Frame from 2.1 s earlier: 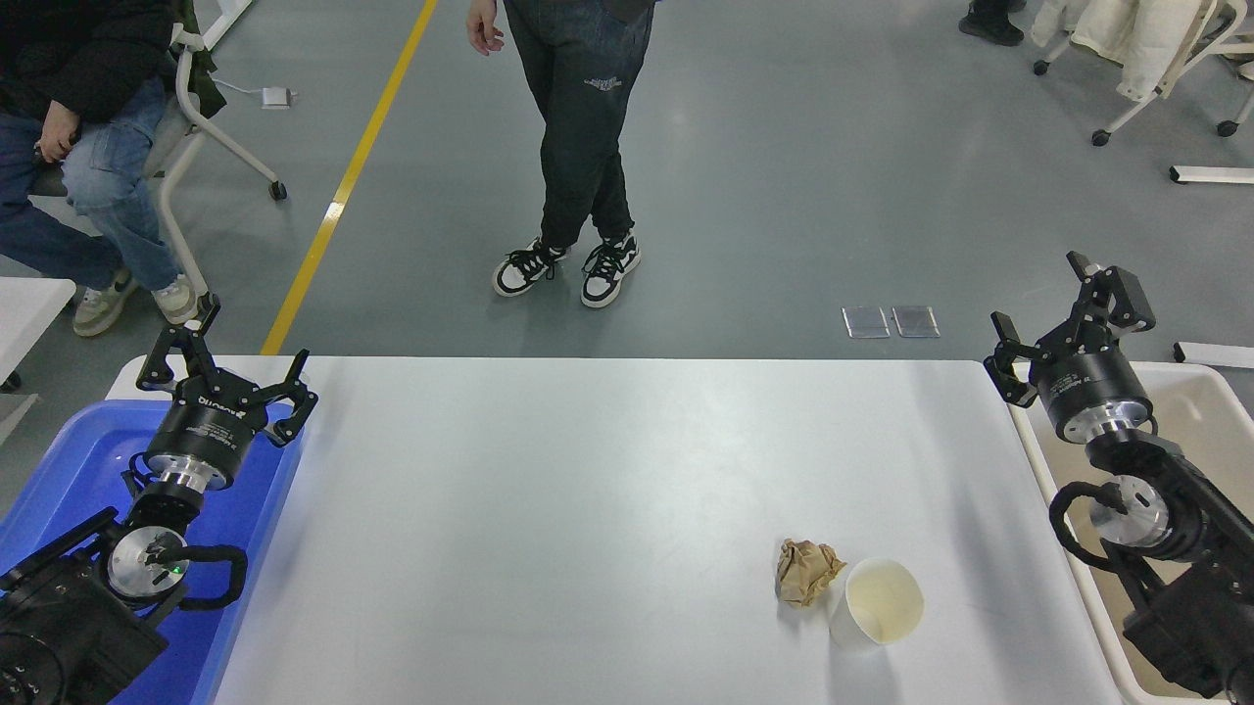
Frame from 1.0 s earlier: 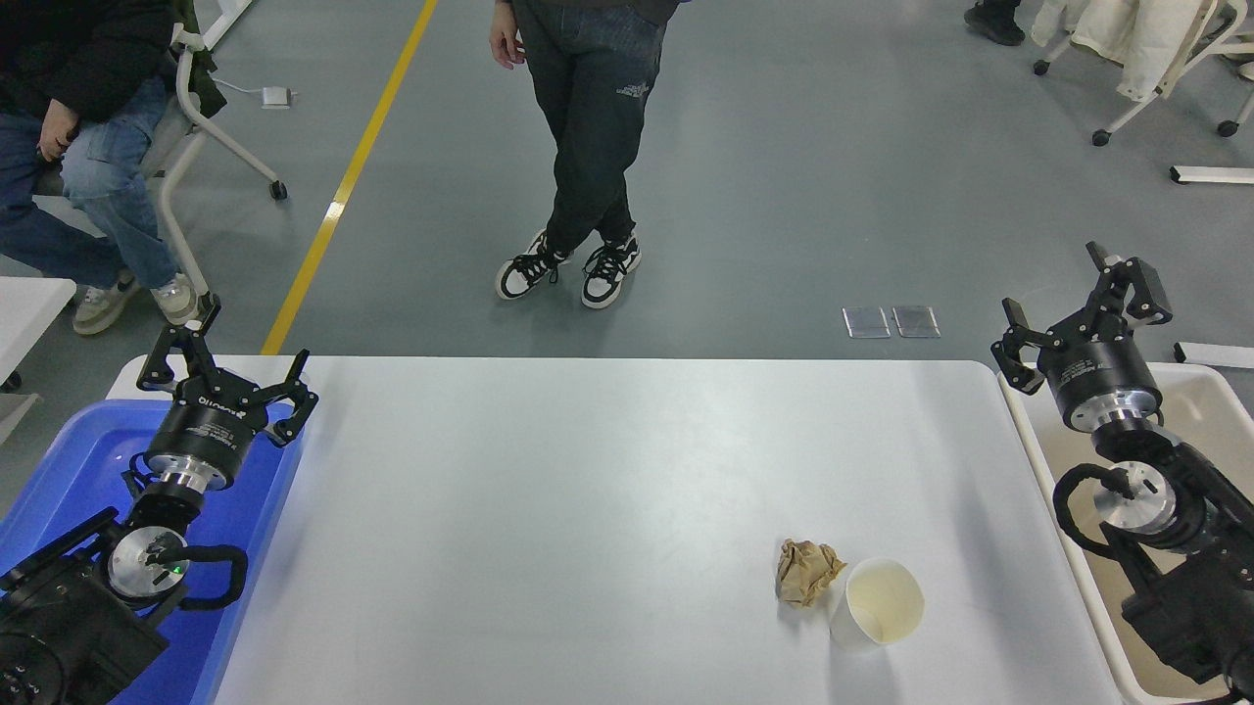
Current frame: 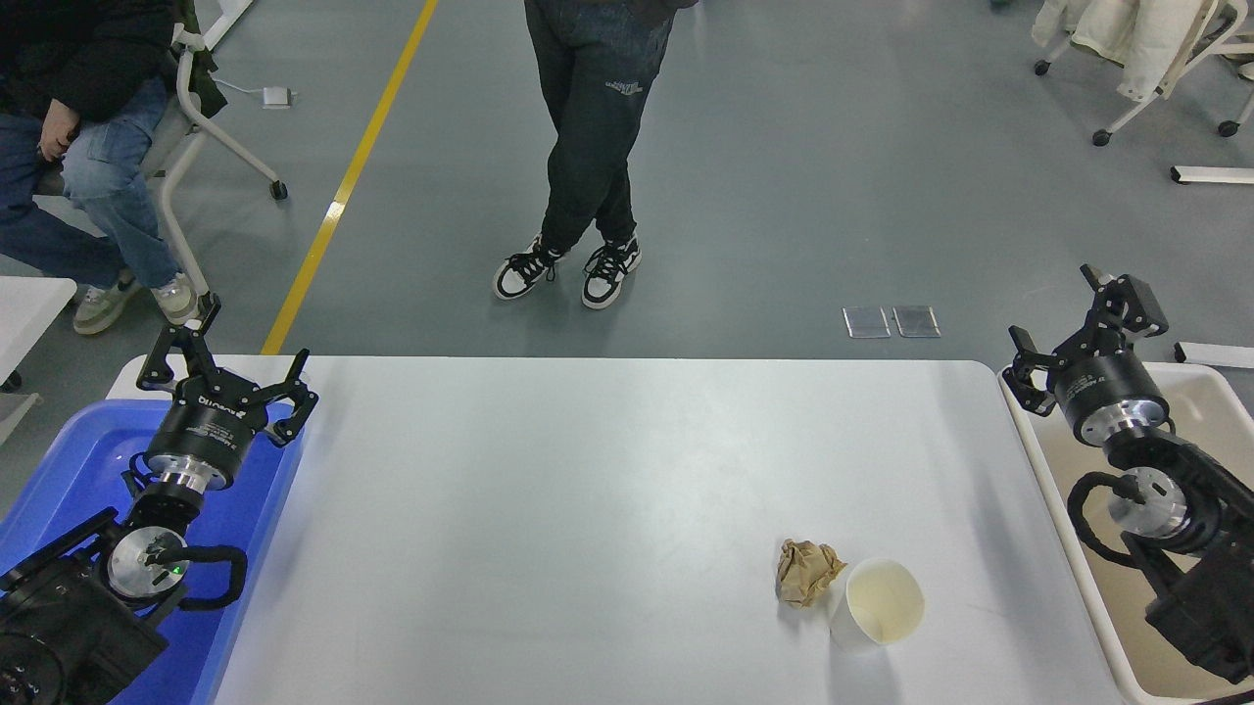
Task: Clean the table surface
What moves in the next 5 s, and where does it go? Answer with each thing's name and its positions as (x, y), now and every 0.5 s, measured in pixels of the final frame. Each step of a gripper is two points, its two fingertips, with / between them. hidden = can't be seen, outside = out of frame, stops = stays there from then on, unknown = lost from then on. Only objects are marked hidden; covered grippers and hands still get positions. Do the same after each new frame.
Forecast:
white paper cup: (876, 605) (876, 605) (876, 605) (876, 605) (876, 605) (876, 605) (876, 605) (876, 606) (887, 608) (900, 591) (927, 542)
robot's right gripper: (1091, 264)/(1022, 320) (1074, 261)/(1023, 327) (1018, 278)/(1015, 346) (953, 331)/(991, 371) (891, 466)/(947, 449) (887, 544)/(937, 500) (864, 585)/(907, 530) (880, 601)/(921, 547) (904, 591)/(911, 582) (906, 581)/(906, 581) (930, 529)/(930, 529)

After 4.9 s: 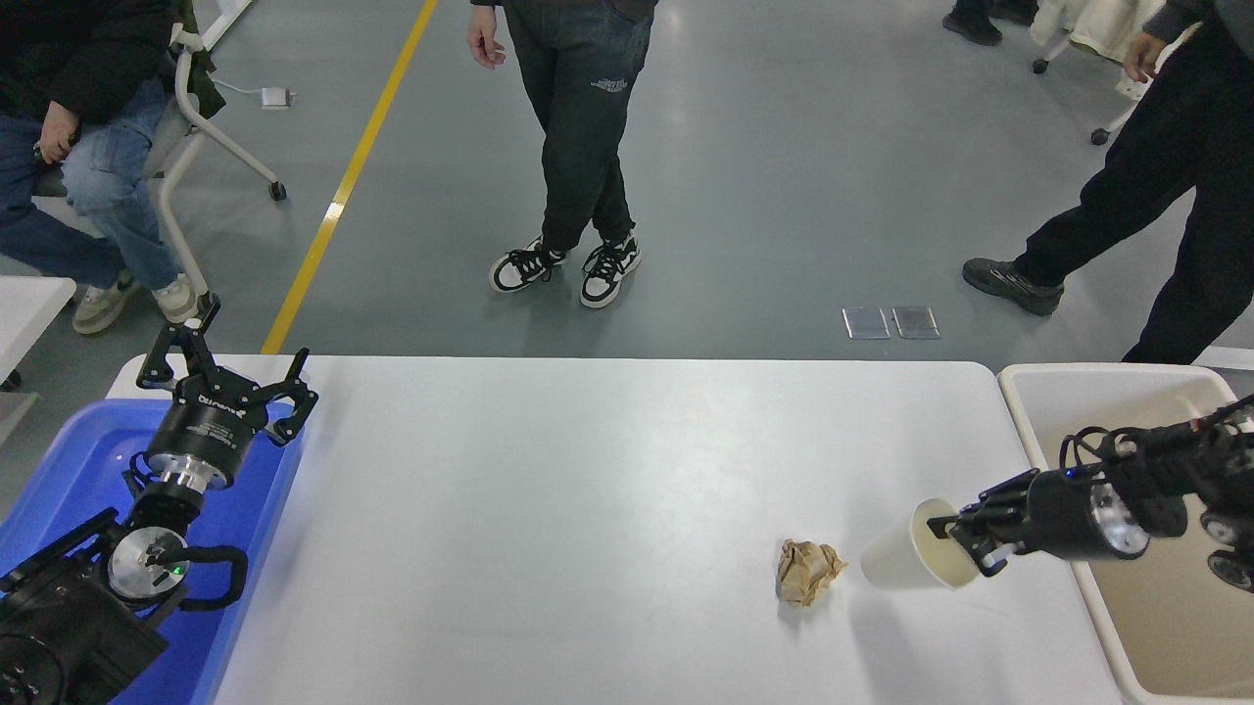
white paper cup: (919, 548) (983, 482) (1044, 413) (1137, 363) (1242, 354) (1248, 432) (1240, 495) (1226, 522) (1142, 589) hidden hidden
robot's right gripper: (923, 534)/(923, 534) (992, 467)/(992, 467) (1036, 403)/(1036, 403) (1166, 342)/(1166, 342) outside outside outside outside (1252, 517)/outside outside outside/(1246, 479)

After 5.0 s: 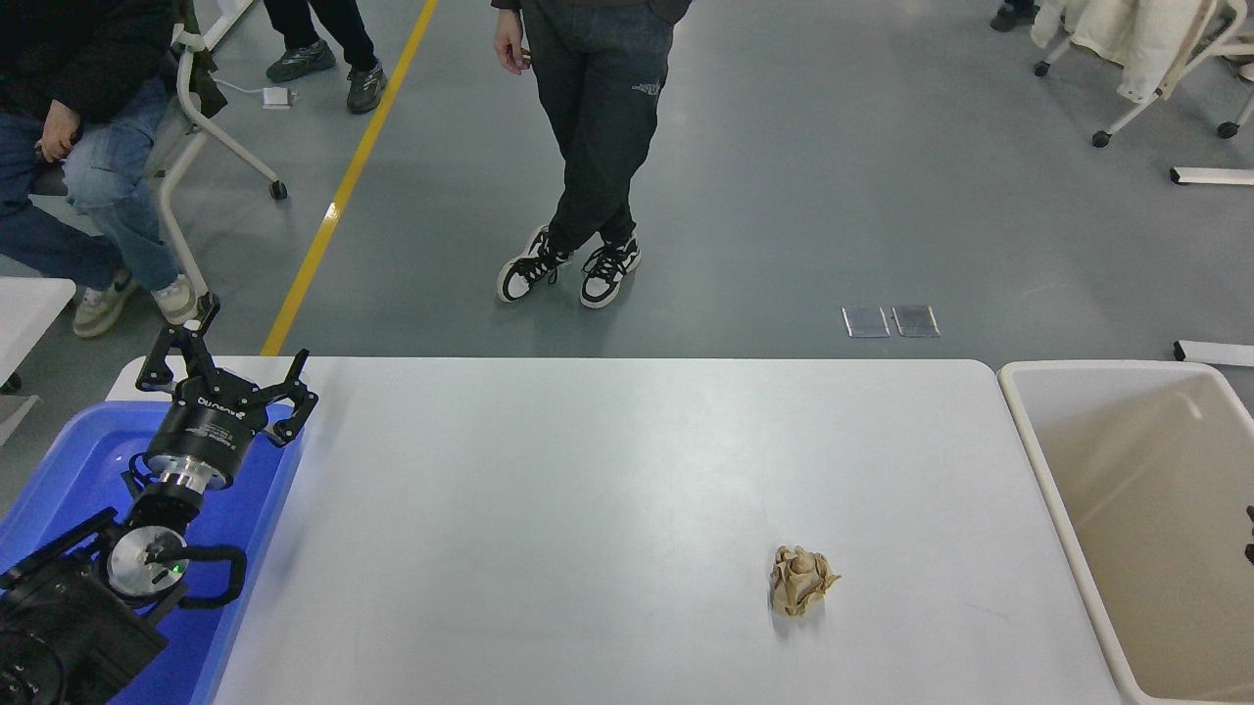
robot's right gripper: outside/(1243, 476) (1202, 305)/(1115, 355) (1107, 286)/(1026, 334) (1078, 286)/(1004, 336) (956, 273)/(920, 340) (831, 334)/(854, 383) (769, 487)/(824, 473) (759, 559)/(804, 509) (756, 597)/(792, 535) (775, 614)/(808, 550) (767, 606)/(786, 569)

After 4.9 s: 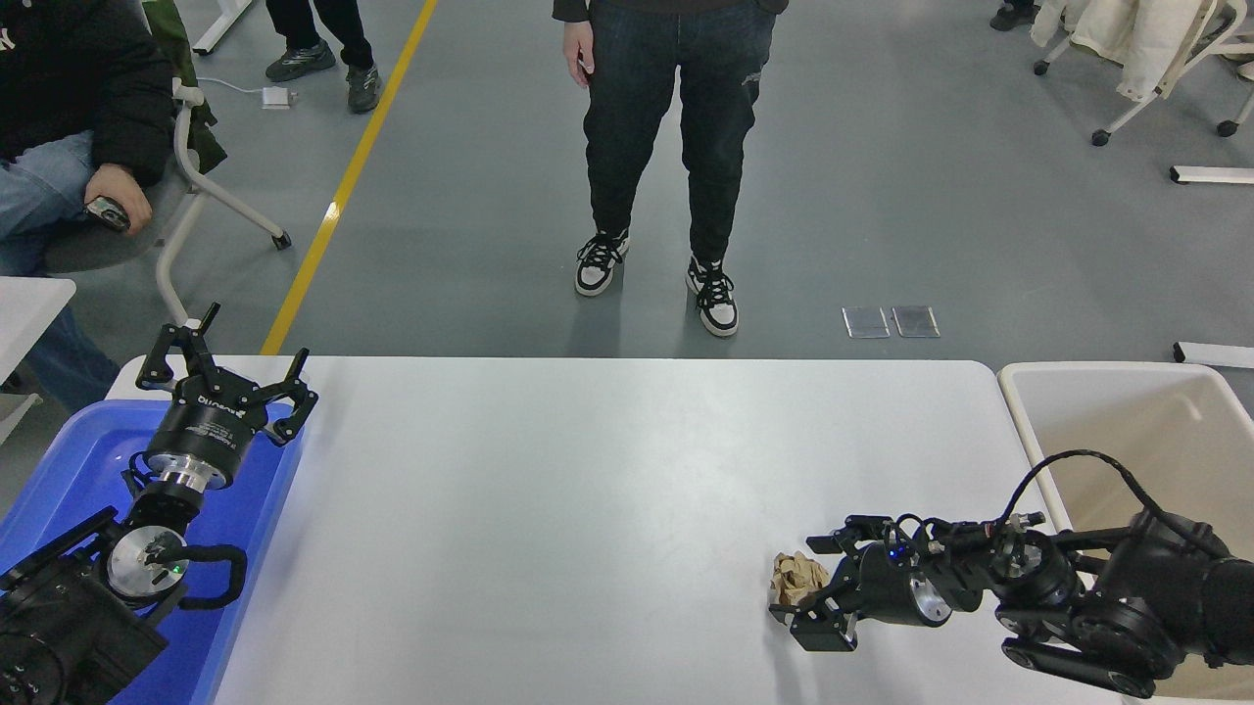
crumpled brown paper ball: (799, 584) (799, 582) (807, 557) (859, 485) (917, 414) (983, 370) (1091, 347) (1167, 339) (1218, 391) (1234, 416) (1233, 454)
robot's right gripper: (768, 616)/(796, 562) (765, 590)/(768, 584) (766, 559)/(766, 559) (799, 496)/(799, 496) (863, 405)/(863, 405) (928, 368)/(928, 368) (1051, 317)/(1051, 317) (1126, 316)/(1126, 316) (1192, 360)/(1192, 360) (1242, 393)/(1242, 393) (1239, 424)/outside

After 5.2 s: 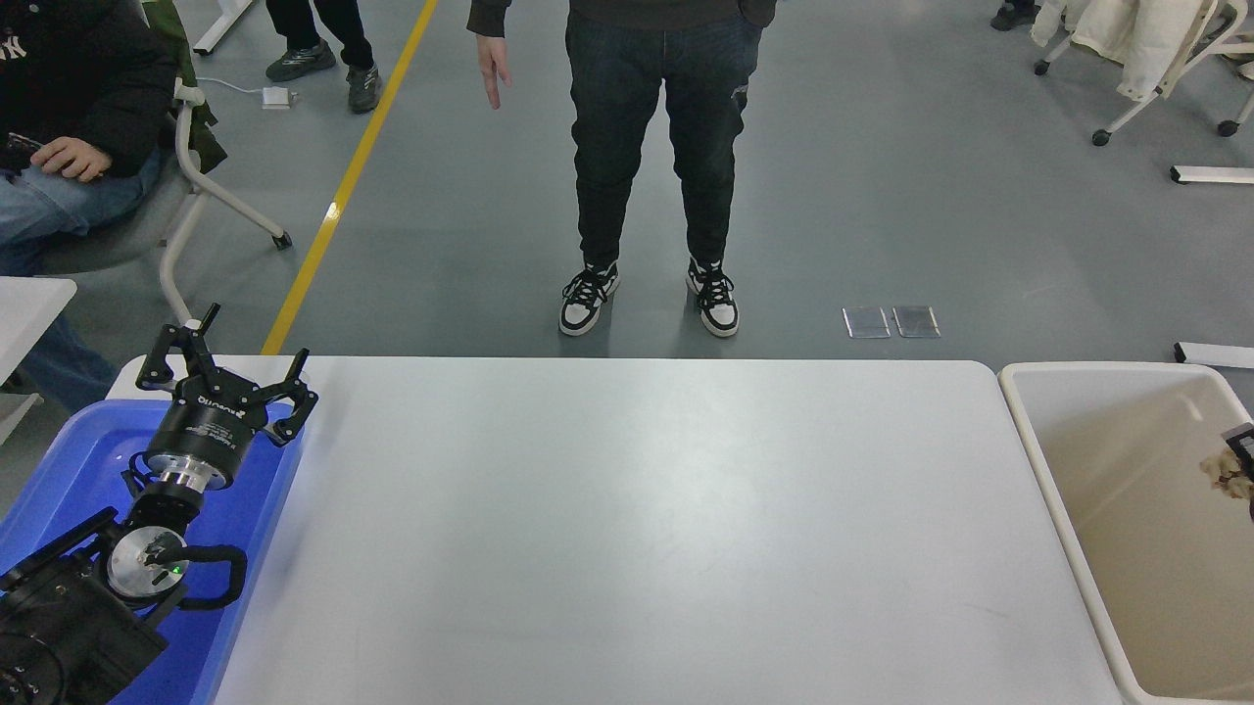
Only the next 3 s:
robot's right gripper: (1229, 418)/outside (1240, 423)/outside outside outside (1176, 300)/(1118, 361) (1071, 276)/(1005, 327) (1016, 291)/(958, 343)

